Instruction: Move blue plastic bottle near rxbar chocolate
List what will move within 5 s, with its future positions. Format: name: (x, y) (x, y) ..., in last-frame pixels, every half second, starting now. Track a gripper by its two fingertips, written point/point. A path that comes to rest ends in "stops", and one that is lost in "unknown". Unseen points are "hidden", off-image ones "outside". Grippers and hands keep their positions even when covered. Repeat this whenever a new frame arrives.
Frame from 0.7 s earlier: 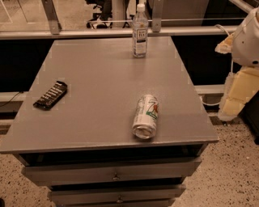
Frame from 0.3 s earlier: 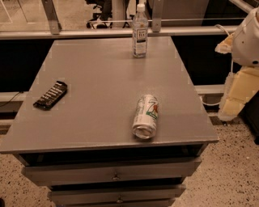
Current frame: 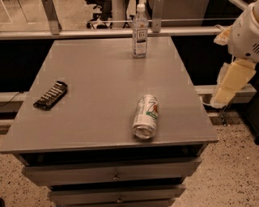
robot gripper: (216, 105)/(216, 41) (199, 85)/(208, 31) (184, 74)/(198, 27) (174, 69)/(191, 27) (164, 65)/(184, 26) (149, 58)/(173, 23) (138, 50)/(163, 21) (129, 43)/(156, 21) (126, 40)/(153, 20) (129, 37)/(145, 24) (130, 31)/(140, 23)

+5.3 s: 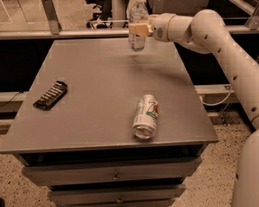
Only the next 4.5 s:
clear plastic bottle with white cap: (138, 25) (138, 24) (127, 28) (110, 36) (90, 48) (82, 59) (77, 62) (75, 63) (74, 65) (73, 65)
robot gripper: (129, 27)/(140, 19) (130, 26)/(140, 19) (119, 30)/(129, 22) (101, 39)/(111, 29) (81, 53)/(91, 40) (73, 63)/(82, 49) (69, 67)/(78, 53) (66, 69)/(77, 54) (64, 75)/(80, 55) (76, 76)/(96, 47)

